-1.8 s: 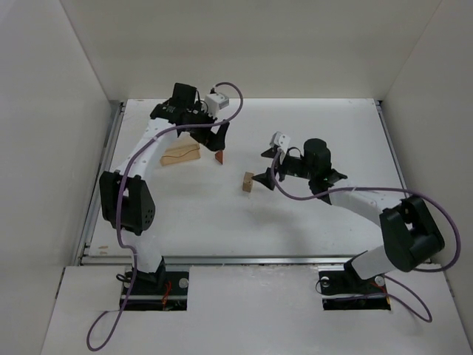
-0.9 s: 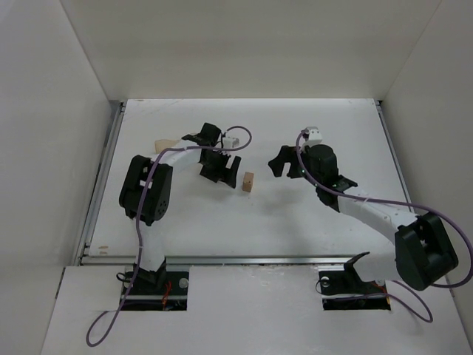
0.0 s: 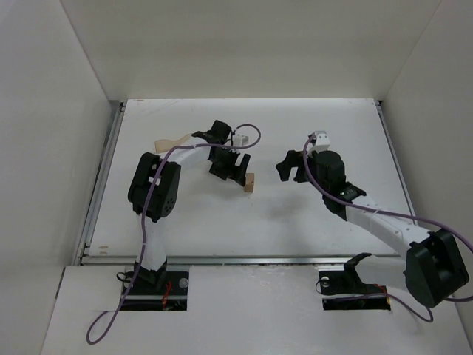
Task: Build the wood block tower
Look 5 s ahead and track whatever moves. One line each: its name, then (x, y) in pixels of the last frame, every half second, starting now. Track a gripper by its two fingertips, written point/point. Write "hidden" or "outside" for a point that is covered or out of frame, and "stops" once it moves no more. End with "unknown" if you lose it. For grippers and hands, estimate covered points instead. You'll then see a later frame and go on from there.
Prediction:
robot's right gripper: (277, 165)/(299, 162) (279, 165)/(301, 162) (266, 174)/(286, 171) (259, 181)/(279, 178) (258, 180)/(279, 177) (257, 178)/(277, 176) (255, 178)/(276, 175) (255, 177)/(275, 174) (257, 179)/(277, 176) stops

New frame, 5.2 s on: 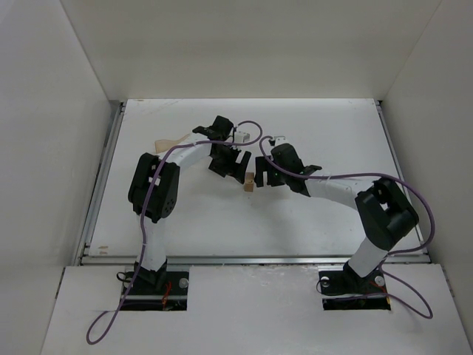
robot's left gripper: (227, 176)/(244, 183) (226, 176)/(243, 182) (215, 169)/(233, 174) (211, 145)/(231, 151) (211, 154)/(227, 159) (214, 158)/(225, 161) (217, 159)/(221, 161) (212, 153)/(224, 159) (218, 145)/(230, 152) (220, 152)/(229, 158) (221, 152)/(226, 156)
robot's right gripper: (255, 179)/(276, 177) (255, 179)/(275, 177) (260, 175)/(281, 173) (267, 168)/(289, 166) stops

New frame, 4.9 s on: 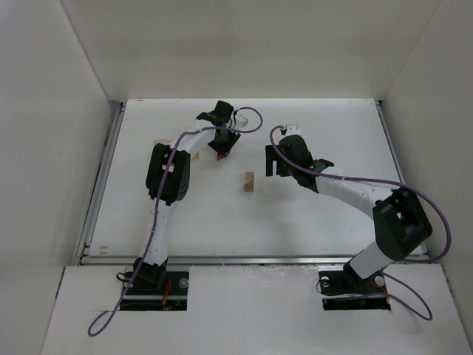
red-brown triangular roof block: (222, 154) hidden hidden (253, 136) (259, 138) (261, 138) (259, 136) (257, 132) (256, 133) (256, 152) (249, 173)
robot's left gripper: (221, 152)/(226, 156) (219, 119)/(224, 124) (232, 114)/(234, 122) (252, 128)/(253, 135) (259, 130)/(260, 136) (260, 131)/(260, 137) (258, 131)/(259, 137) (255, 127)/(257, 140) (229, 122)/(241, 146) (203, 149)/(228, 168) (188, 167)/(215, 171)
robot's right gripper: (267, 166)/(289, 164) (290, 142)/(312, 143) (298, 128)/(316, 120) (278, 142)/(289, 122) (264, 149)/(272, 128) (257, 144)/(266, 124) (252, 139)/(257, 131) (252, 137)/(256, 130) (257, 136)/(260, 127) (256, 159)/(255, 150) (250, 177)/(248, 169)

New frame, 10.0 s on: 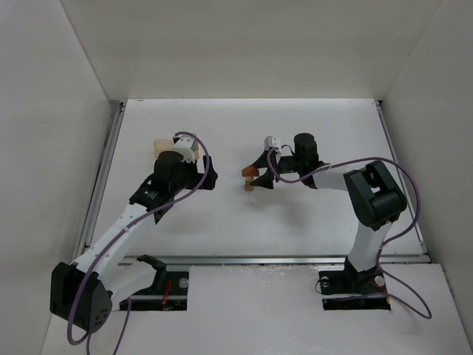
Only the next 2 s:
robot's right gripper: (249, 183)/(249, 168) (249, 184)/(248, 169) (249, 188)/(248, 168) (249, 179)/(251, 158) (279, 99)/(300, 92)

